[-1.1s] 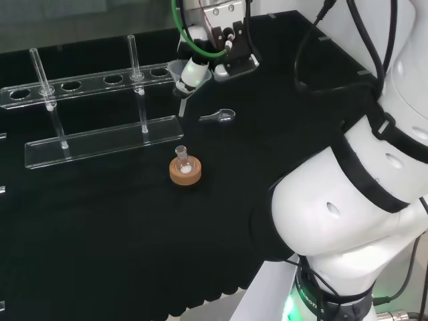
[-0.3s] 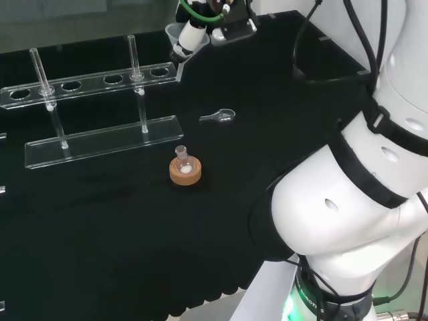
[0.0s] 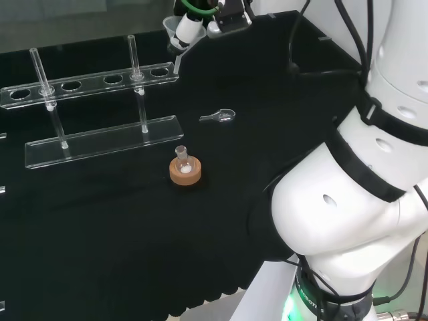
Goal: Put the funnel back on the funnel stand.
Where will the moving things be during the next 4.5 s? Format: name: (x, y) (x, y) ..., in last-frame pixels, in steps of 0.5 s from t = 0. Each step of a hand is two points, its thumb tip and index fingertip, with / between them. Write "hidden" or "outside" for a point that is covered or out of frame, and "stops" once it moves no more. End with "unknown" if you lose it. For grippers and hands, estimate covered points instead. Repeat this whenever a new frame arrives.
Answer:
translucent plastic funnel: (183, 38) (180, 32) (168, 32) (162, 36) (161, 43) (161, 49) (161, 58) (158, 67) stops
robot hand: (172, 50)/(182, 30) (169, 44)/(179, 25) (158, 45)/(167, 25) (152, 49)/(161, 29) (152, 56)/(161, 36) (153, 63)/(161, 42) (153, 71)/(161, 49) (147, 72)/(158, 49) (143, 73)/(160, 44) (167, 59)/(182, 33)

